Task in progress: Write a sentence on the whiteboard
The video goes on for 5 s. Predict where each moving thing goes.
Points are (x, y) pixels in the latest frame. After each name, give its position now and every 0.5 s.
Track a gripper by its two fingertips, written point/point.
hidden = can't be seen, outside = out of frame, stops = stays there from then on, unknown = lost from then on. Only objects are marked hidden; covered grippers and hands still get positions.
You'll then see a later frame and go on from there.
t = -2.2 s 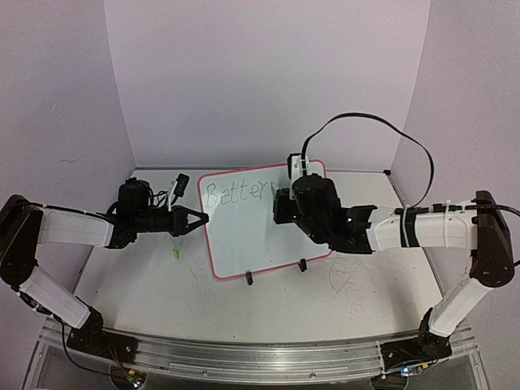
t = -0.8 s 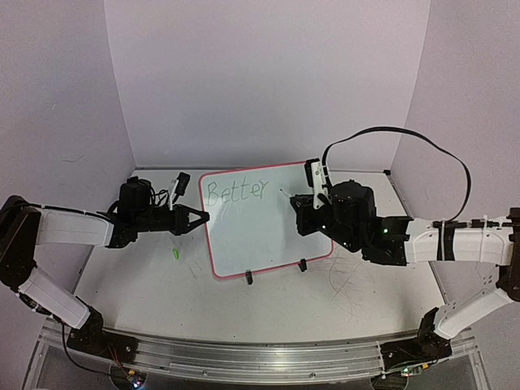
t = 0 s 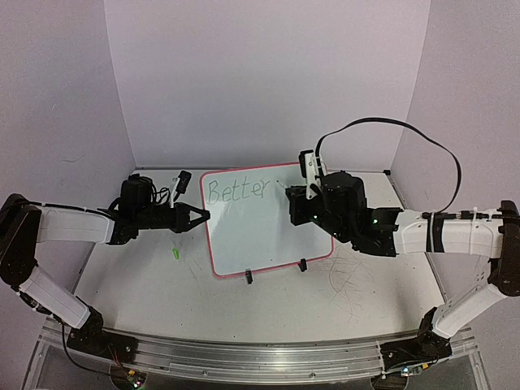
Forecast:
robot's right gripper: (288, 191)/(291, 190) (286, 192)/(289, 191) (294, 188)/(296, 187) (296, 189)/(298, 189) (299, 190)/(302, 190) (295, 186)/(298, 186) (291, 190)/(294, 189) (293, 197)/(295, 197) (297, 195)/(300, 195) (297, 189)/(299, 189) (296, 181)/(298, 181)

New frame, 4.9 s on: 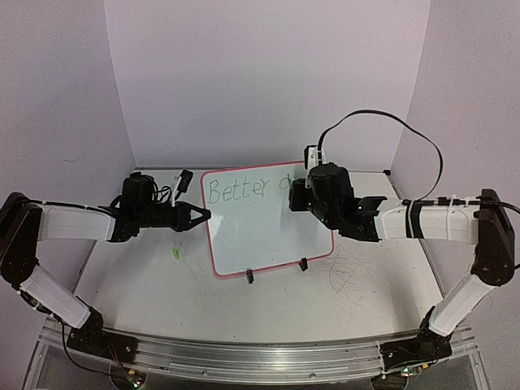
whiteboard marker: (293, 187) (293, 181) (294, 182) (295, 189) (298, 197) (305, 196) (303, 194) (301, 193) (302, 192) (307, 191) (311, 190)
robot's right gripper: (296, 183)/(298, 183) (296, 178)/(298, 178) (296, 178)/(298, 178) (297, 185)/(300, 185) (299, 194)/(301, 194) (305, 194)/(308, 194) (303, 191)/(306, 191) (302, 189)/(304, 189) (303, 191)/(305, 191) (303, 191)/(305, 191) (311, 187)/(313, 187)

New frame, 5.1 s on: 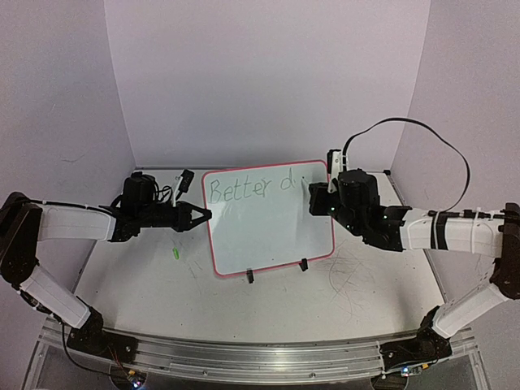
whiteboard marker: (312, 190) (309, 197) (305, 192) (303, 193) (305, 200) (308, 199) (304, 192) (306, 195) (313, 197) (313, 192) (311, 190)
robot's right gripper: (312, 187)/(314, 187) (310, 192)/(312, 193) (306, 188)/(309, 188) (303, 189)/(305, 189) (305, 197)/(307, 197) (308, 195)/(311, 195) (305, 188)/(308, 188) (308, 193)/(310, 193) (314, 191)/(316, 192) (313, 188)/(315, 188) (312, 186)/(314, 186)

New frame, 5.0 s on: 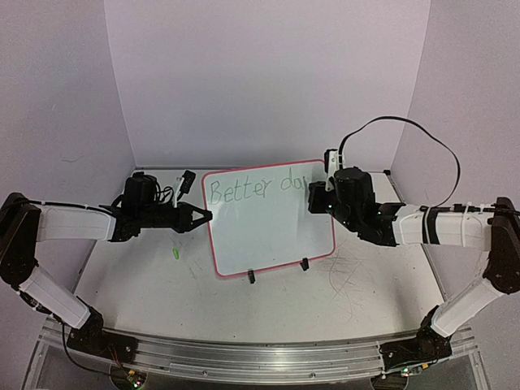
whiteboard marker: (311, 189) (313, 193) (315, 198) (317, 195) (315, 187) (317, 196) (315, 209) (321, 196) (331, 193) (327, 197) (327, 196)
robot's right gripper: (312, 186)/(314, 186) (313, 189)/(316, 189) (315, 195)/(317, 195) (319, 192)/(321, 192) (317, 183)/(319, 183) (318, 192)/(320, 192) (315, 206)/(317, 206) (308, 198)/(310, 198) (331, 189)/(334, 189) (326, 194)/(328, 194) (326, 193)/(328, 193)

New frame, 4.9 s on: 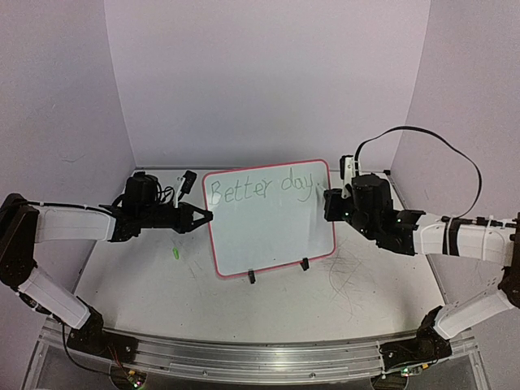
whiteboard marker: (327, 197) (327, 193) (326, 191) (326, 192) (326, 189) (325, 186) (322, 186) (324, 191) (325, 195) (324, 198) (305, 205)
robot's right gripper: (326, 193)/(328, 193) (326, 190)/(328, 190) (324, 188)/(327, 188) (325, 187)/(328, 187) (327, 184)/(329, 184) (325, 181)/(327, 181) (322, 182)/(324, 182) (323, 188)/(325, 188) (326, 191)/(329, 191) (323, 196)/(325, 196) (330, 190)/(332, 190)

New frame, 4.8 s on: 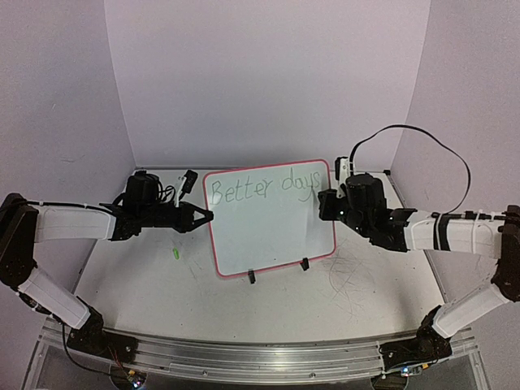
whiteboard marker: (321, 198) (274, 217) (236, 232) (234, 231) (236, 232) (237, 241) (237, 241) (238, 235) (240, 233) (243, 236) (244, 243)
robot's right gripper: (320, 194)/(322, 194) (298, 217)/(300, 216) (231, 232)/(233, 231) (233, 227)/(235, 226) (233, 230)/(235, 229) (235, 242)/(237, 241) (235, 245)/(237, 244) (235, 235)/(238, 234) (237, 232)/(240, 231) (241, 235)/(244, 234) (243, 244)/(245, 243)

